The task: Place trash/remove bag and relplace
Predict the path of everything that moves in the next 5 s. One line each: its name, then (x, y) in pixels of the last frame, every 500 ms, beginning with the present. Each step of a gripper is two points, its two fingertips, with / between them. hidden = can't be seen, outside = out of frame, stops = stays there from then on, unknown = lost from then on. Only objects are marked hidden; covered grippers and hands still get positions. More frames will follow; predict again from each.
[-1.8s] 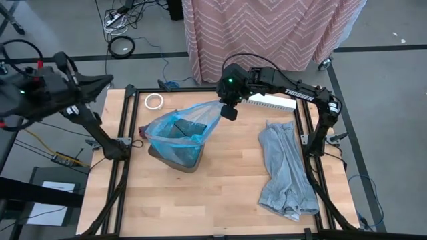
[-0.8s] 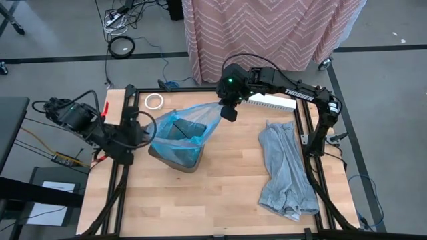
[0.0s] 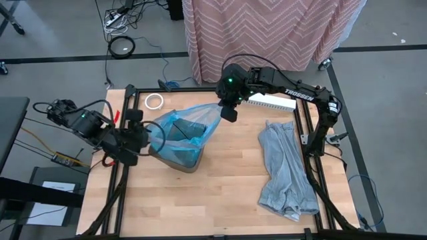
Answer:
blue plastic trash bag: (182, 134) (183, 134) (183, 131) (185, 122) (187, 117) (185, 111) (180, 104) (181, 110) (182, 116) (179, 121) (182, 125)
robot's left gripper: (152, 132)/(150, 142) (151, 134)/(151, 136) (154, 118)/(154, 118) (155, 101)/(155, 101) (161, 102)/(161, 102) (153, 80)/(153, 80) (135, 47)/(135, 47) (139, 53)/(139, 53) (134, 67)/(134, 67) (141, 77)/(141, 77) (146, 88)/(146, 88)
robot's right gripper: (219, 105)/(219, 105) (219, 105)/(219, 105) (216, 100)/(216, 100) (212, 74)/(212, 74) (211, 75)/(211, 75) (215, 78)/(215, 78) (218, 39)/(218, 39) (219, 45)/(219, 45) (203, 81)/(203, 81) (189, 95)/(189, 95) (207, 99)/(207, 92)

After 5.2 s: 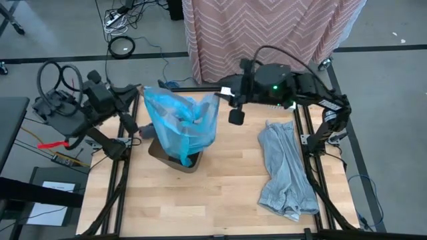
blue plastic trash bag: (182, 123) (186, 124) (188, 129) (186, 140) (186, 140) (185, 139) (185, 139) (186, 138) (187, 131) stops
robot's left gripper: (143, 86)/(143, 86) (143, 89)/(143, 89) (146, 94)/(146, 94) (152, 103)/(152, 103) (153, 101)/(153, 101) (153, 102)/(153, 102) (154, 103)/(154, 103) (154, 103)/(154, 103) (155, 104)/(155, 104) (164, 91)/(164, 92) (179, 93)/(179, 93)
robot's right gripper: (214, 93)/(215, 85) (227, 95)/(229, 89) (243, 104)/(245, 99) (246, 115)/(246, 109) (239, 164)/(235, 157) (228, 161)/(225, 154) (228, 160)/(225, 156) (224, 146)/(224, 146) (223, 115)/(223, 115) (203, 108)/(203, 108) (182, 107)/(182, 107)

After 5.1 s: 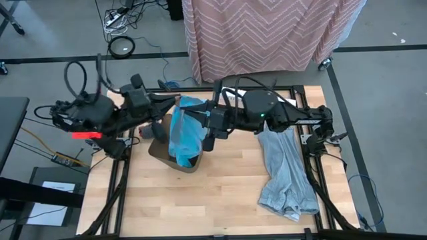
robot's left gripper: (180, 95)/(180, 95) (183, 98)/(183, 98) (189, 102)/(189, 102) (178, 85)/(179, 85) (173, 71)/(174, 71) (167, 64)/(167, 64) (175, 76)/(176, 77) (182, 90)/(182, 91) (201, 105)/(202, 105) (212, 112)/(212, 112) (194, 94)/(194, 94)
robot's right gripper: (181, 107)/(181, 107) (181, 102)/(181, 102) (175, 105)/(175, 105) (175, 113)/(175, 113) (176, 117)/(176, 117) (175, 116)/(175, 116) (179, 100)/(179, 100) (183, 79)/(183, 79) (181, 84)/(181, 84) (185, 83)/(185, 83) (189, 82)/(189, 82)

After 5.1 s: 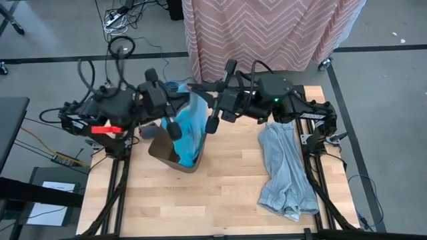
robot's left gripper: (194, 92)/(194, 92) (198, 94)/(198, 94) (211, 103)/(211, 103) (198, 95)/(198, 95) (188, 94)/(188, 94) (182, 89)/(182, 89) (184, 93)/(184, 93) (185, 94)/(185, 94) (196, 107)/(196, 107) (202, 109)/(202, 109) (205, 111)/(205, 111)
robot's right gripper: (188, 84)/(188, 84) (187, 81)/(187, 81) (186, 81)/(186, 81) (186, 79)/(186, 79) (187, 73)/(187, 73) (187, 74)/(187, 74) (185, 79)/(185, 79) (184, 88)/(184, 88) stops

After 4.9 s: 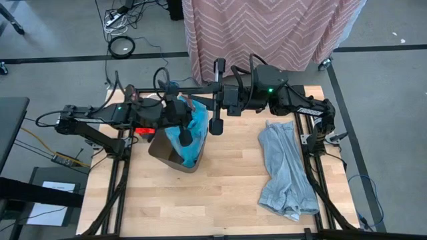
blue plastic trash bag: (187, 130) (181, 122) (186, 116) (202, 88) (231, 79) (237, 97) (237, 105) (237, 109) (237, 110) (240, 110) (244, 110)
robot's left gripper: (204, 111)/(204, 111) (182, 89)/(182, 89) (163, 75)/(163, 75) (132, 23)/(132, 23) (197, 11)/(197, 12) (230, 51)/(230, 51) (225, 81)/(225, 81) (218, 104)/(218, 104) (218, 105)/(220, 108) (204, 98)/(207, 104) (210, 91)/(212, 97)
robot's right gripper: (183, 93)/(183, 93) (185, 80)/(185, 80) (201, 55)/(201, 55) (251, 10)/(251, 10) outside (240, 46)/(240, 46) (230, 84)/(230, 84) (236, 106)/(236, 106) (232, 105)/(234, 98) (241, 100)/(243, 86) (246, 96)/(247, 83)

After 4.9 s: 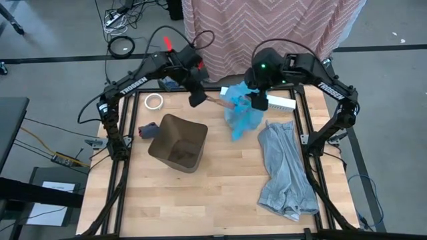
blue plastic trash bag: (243, 110) (249, 112) (254, 114) (254, 114) (252, 114) (249, 111) (242, 109) (244, 111) (257, 118) stops
robot's left gripper: (205, 92)/(207, 98) (225, 94)/(226, 99) (231, 100)/(232, 104) (256, 113)/(255, 118) (259, 98)/(262, 104) (246, 94)/(250, 99) (223, 93)/(228, 96) (217, 79)/(220, 83) (205, 79)/(205, 85) (197, 106)/(197, 114) (195, 110)/(195, 118)
robot's right gripper: (246, 96)/(247, 82) (246, 104)/(245, 93) (257, 94)/(258, 83) (252, 90)/(254, 79) (246, 89)/(248, 79) (250, 84)/(253, 74) (255, 94)/(258, 85) (274, 141)/(279, 135) (268, 193)/(268, 185) (279, 216)/(280, 206) (280, 204)/(283, 197)

